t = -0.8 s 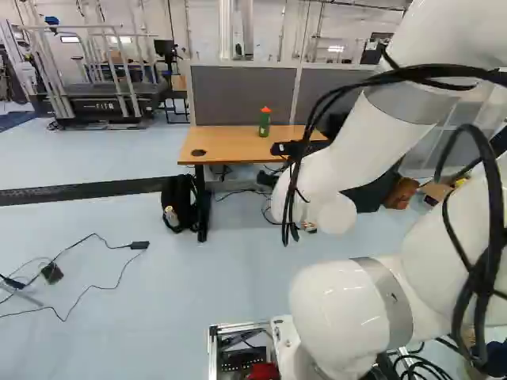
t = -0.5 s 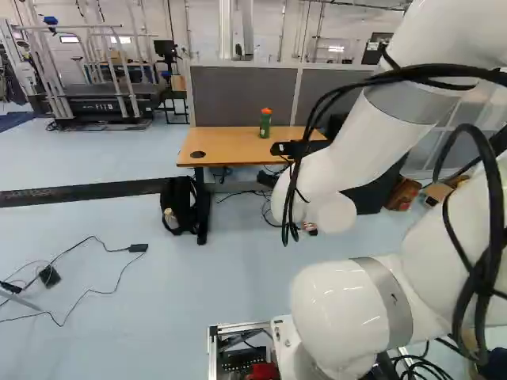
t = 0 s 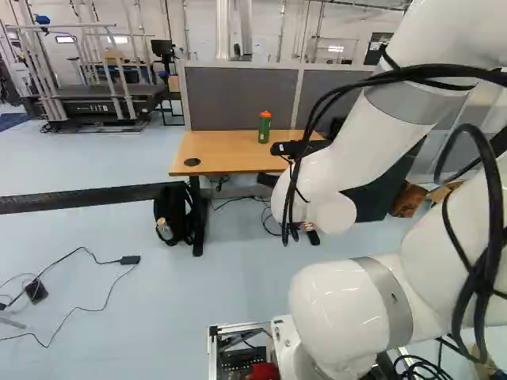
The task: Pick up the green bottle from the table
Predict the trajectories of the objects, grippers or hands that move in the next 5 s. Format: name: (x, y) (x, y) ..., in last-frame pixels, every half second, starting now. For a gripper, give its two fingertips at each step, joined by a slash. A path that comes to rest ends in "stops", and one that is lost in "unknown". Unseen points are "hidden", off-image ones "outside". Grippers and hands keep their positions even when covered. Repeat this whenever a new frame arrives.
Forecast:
green bottle with orange cap: (265, 127) (263, 132) (264, 138) (265, 144) (267, 151) (268, 158) stops
robot's right gripper: (259, 169)/(294, 168) (259, 169)/(294, 168) (259, 169)/(294, 168) (259, 169)/(294, 168) (259, 169)/(294, 168) (259, 169)/(294, 168) (257, 162)/(289, 162) (254, 157)/(285, 156) (250, 160)/(279, 158) (247, 158)/(275, 155) (256, 156)/(264, 155)

